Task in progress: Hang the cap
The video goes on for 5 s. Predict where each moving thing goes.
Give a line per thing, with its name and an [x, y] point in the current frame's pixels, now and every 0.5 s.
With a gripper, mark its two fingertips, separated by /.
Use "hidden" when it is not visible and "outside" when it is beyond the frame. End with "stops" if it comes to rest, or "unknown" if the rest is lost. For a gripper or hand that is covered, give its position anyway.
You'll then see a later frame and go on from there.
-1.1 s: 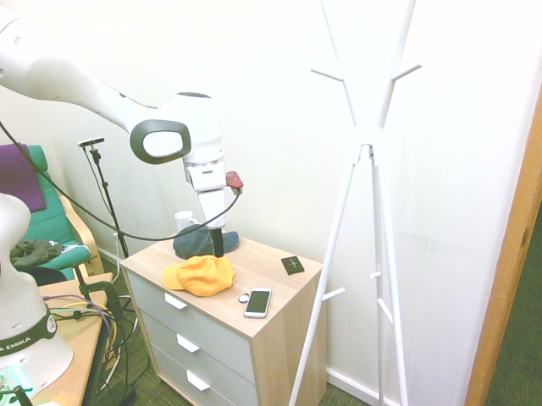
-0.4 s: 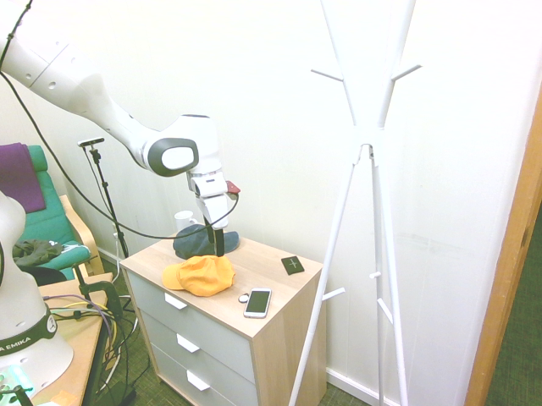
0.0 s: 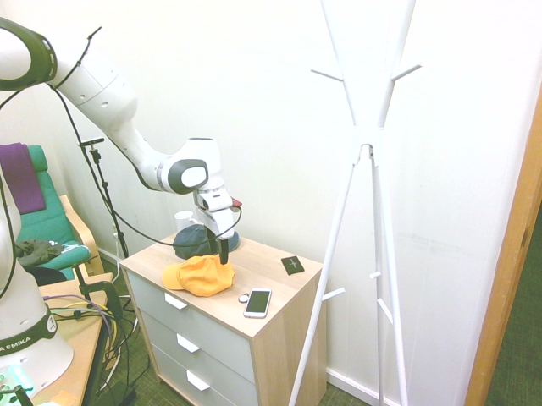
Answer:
yellow baseball cap: [200, 276] [200, 276] [200, 276] [200, 276] [200, 276] [202, 277] [204, 279] [214, 273] [236, 244] [263, 189] [274, 132]
gripper: [225, 258]/[215, 249] [225, 260]/[214, 252] [227, 262]/[215, 255] [226, 264]/[214, 257] [225, 264]/[213, 258] [224, 264]/[215, 259] [221, 262]/[219, 261] [224, 258]/[224, 258] [235, 215]/[235, 215] [254, 157]/[254, 157] [270, 98]/[270, 98]

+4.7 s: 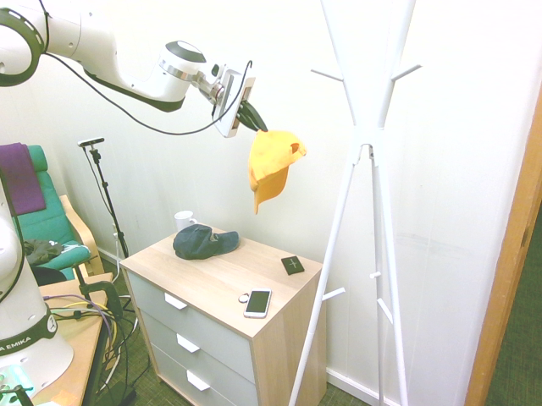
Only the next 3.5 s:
yellow baseball cap: [274, 164] [274, 110] [274, 57] [290, 83] [306, 109] [311, 121] [313, 128] [313, 129]
gripper: [263, 128]/[263, 128] [268, 73]/[268, 73] [261, 18]/[261, 18] [290, 53]/[290, 53] [293, 80]/[293, 81] [287, 75]/[284, 95] [269, 84]/[260, 107] [257, 112]/[242, 118]

